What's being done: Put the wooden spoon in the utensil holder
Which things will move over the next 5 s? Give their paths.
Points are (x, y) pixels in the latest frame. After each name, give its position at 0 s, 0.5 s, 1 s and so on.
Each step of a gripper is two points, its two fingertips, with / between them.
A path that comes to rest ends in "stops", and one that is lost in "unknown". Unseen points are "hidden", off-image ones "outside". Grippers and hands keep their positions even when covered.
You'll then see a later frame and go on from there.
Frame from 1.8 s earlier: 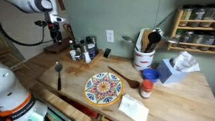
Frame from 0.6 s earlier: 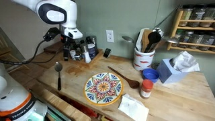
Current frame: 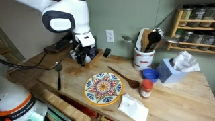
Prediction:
dark wooden spoon: (126, 79) (126, 79) (126, 79) (126, 79) (126, 79) (126, 79) (129, 79) (127, 76) (127, 71) (131, 79) (131, 79)
gripper: (84, 66)/(89, 57) (89, 67)/(94, 58) (99, 70)/(105, 61) (114, 76)/(120, 68) (123, 80)/(129, 72) (128, 84)/(133, 77) (131, 83)/(133, 80) (128, 80)/(130, 78) (128, 73)/(129, 71) (129, 61)/(130, 58) (123, 56)/(125, 53)

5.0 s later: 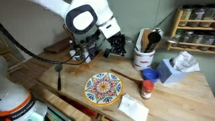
dark wooden spoon: (131, 79) (131, 79) (131, 79) (131, 79) (131, 79) (131, 78) (131, 77) (134, 70) (144, 56) (156, 40) (163, 31)
black serving spoon: (153, 40) (153, 40) (153, 40) (153, 40) (153, 40) (153, 40) (153, 40) (153, 40) (154, 41) (157, 41) (159, 41)
gripper: (123, 56)/(125, 53) (120, 63)/(122, 58) (123, 71)/(128, 62) (126, 77)/(131, 69) (127, 82)/(132, 75) (130, 81)/(133, 78) (132, 79)/(133, 78) (131, 73)/(132, 72) (135, 56)/(135, 54) (155, 39)/(155, 36) (154, 38)/(154, 35)

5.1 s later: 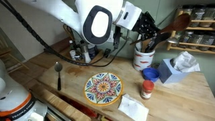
dark wooden spoon: (165, 30) (165, 16) (133, 7) (128, 8) (132, 13) (139, 15) (141, 19) (143, 24) (144, 29) (142, 36) (141, 39)
black serving spoon: (159, 40) (159, 40) (159, 40) (159, 40) (159, 40) (159, 40) (159, 40) (158, 40) (158, 40) (155, 41) (155, 41)
gripper: (158, 35)/(158, 32) (169, 16)/(168, 13) outside (132, 2)/(130, 1) (134, 11)/(133, 10) (141, 10)/(139, 9) (143, 21)/(141, 20) (149, 20)/(147, 19) (145, 30)/(143, 30) (142, 39)/(140, 38) (142, 40)/(139, 38)

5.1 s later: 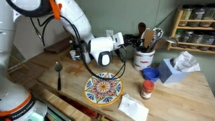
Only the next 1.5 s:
dark wooden spoon: (141, 39) (140, 42) (138, 44) (138, 44)
gripper: (143, 40)/(139, 37) (143, 33)/(134, 28) (136, 31)/(127, 26) (122, 36)/(113, 30)

